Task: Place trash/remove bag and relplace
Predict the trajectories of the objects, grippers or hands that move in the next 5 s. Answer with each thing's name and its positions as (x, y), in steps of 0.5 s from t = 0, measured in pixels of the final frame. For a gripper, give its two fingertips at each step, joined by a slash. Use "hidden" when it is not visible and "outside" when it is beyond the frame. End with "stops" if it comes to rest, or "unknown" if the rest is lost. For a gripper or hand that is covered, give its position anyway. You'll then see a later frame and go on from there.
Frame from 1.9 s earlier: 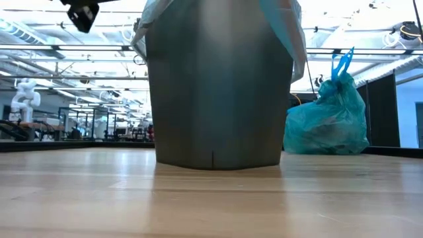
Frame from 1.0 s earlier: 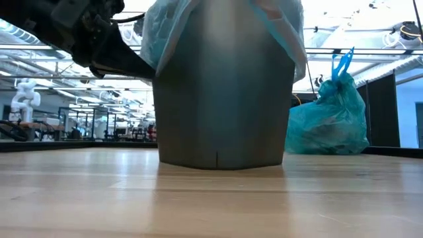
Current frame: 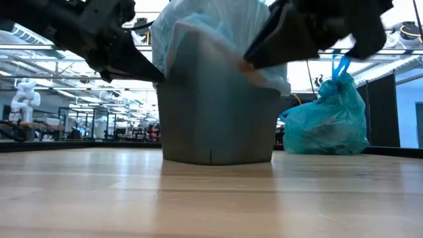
dark gray trash bin: (219, 78) (219, 78) (227, 79) (227, 79) (227, 79) (229, 80) (234, 81) stops
translucent pale blue bin liner: (220, 38) (221, 40) (227, 42) (228, 42) (228, 42) (230, 42) (235, 43) stops
robot's left gripper: (161, 77)/(161, 77) (141, 20)/(141, 20) (176, 47)/(176, 47) (176, 59)/(176, 59) (177, 62)/(177, 62) (177, 62)/(177, 62) (174, 37)/(174, 37) (185, 64)/(185, 64) stops
robot's right gripper: (246, 70)/(246, 70) (259, 3)/(259, 3) outside outside (220, 23)/(220, 23) (218, 81)/(218, 81) (220, 93)/(220, 93) (218, 93)/(218, 93) (224, 109)/(224, 109) (225, 118)/(225, 118) (224, 103)/(224, 103)

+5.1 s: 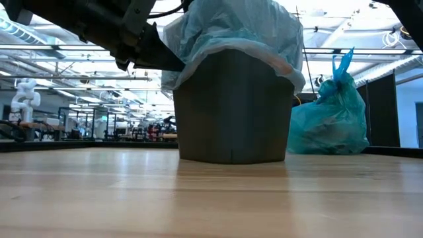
robot's left gripper: (184, 66)/(184, 66) (184, 67)/(184, 67) (184, 67)/(184, 67) (184, 67)/(184, 67) (184, 67)/(184, 67) (183, 66)/(183, 66) (183, 67)/(183, 67) (183, 66)/(183, 66) (184, 64)/(184, 64) (184, 64)/(184, 64) (175, 36)/(175, 36)
robot's right gripper: (223, 97)/(223, 97) (229, 92)/(229, 92) (228, 92)/(228, 92) (225, 71)/(225, 71) (224, 73)/(224, 73) (220, 58)/(220, 58) (216, 40)/(216, 40) outside outside (250, 27)/(250, 27) (254, 58)/(254, 58)

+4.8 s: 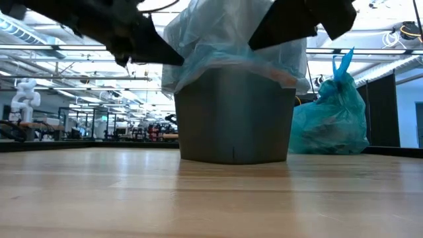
dark gray trash bin: (235, 78) (233, 79) (233, 79) (234, 80) (235, 80) (235, 80) (235, 80) (223, 76) (227, 76) (231, 76) (235, 77)
translucent pale blue bin liner: (235, 41) (234, 41) (233, 41) (234, 45) (234, 46) (234, 46) (234, 46) (226, 36) (230, 37) (233, 39) (237, 41)
robot's left gripper: (182, 61)/(182, 61) outside (203, 22)/(203, 22) (209, 52)/(209, 52) (206, 48)/(206, 48) (168, 33)/(168, 33) (160, 80)/(160, 80) (177, 88)/(177, 88) (175, 86)/(175, 86) (181, 73)/(181, 73) (150, 54)/(150, 54)
robot's right gripper: (253, 47)/(253, 47) (251, 60)/(251, 60) (244, 50)/(244, 50) (243, 15)/(243, 15) outside (320, 37)/(320, 37) (298, 68)/(298, 68) (279, 42)/(279, 42) (295, 54)/(295, 54) (285, 71)/(285, 71) (319, 63)/(319, 63)

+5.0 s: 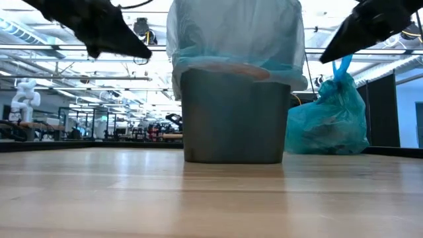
robot's left gripper: (150, 54)/(150, 54) (139, 23)/(139, 23) (156, 58)/(156, 58) (131, 80)/(131, 80) (129, 73)/(129, 73) (122, 98)/(122, 98) (122, 99)/(122, 99) (126, 71)/(126, 71) (122, 81)/(122, 81) (121, 87)/(121, 87) (121, 87)/(121, 87)
robot's right gripper: (319, 63)/(319, 63) (344, 50)/(344, 50) (328, 27)/(328, 27) (325, 51)/(325, 51) (317, 93)/(317, 93) (317, 94)/(317, 94) (317, 95)/(317, 95) (317, 88)/(317, 88) stops

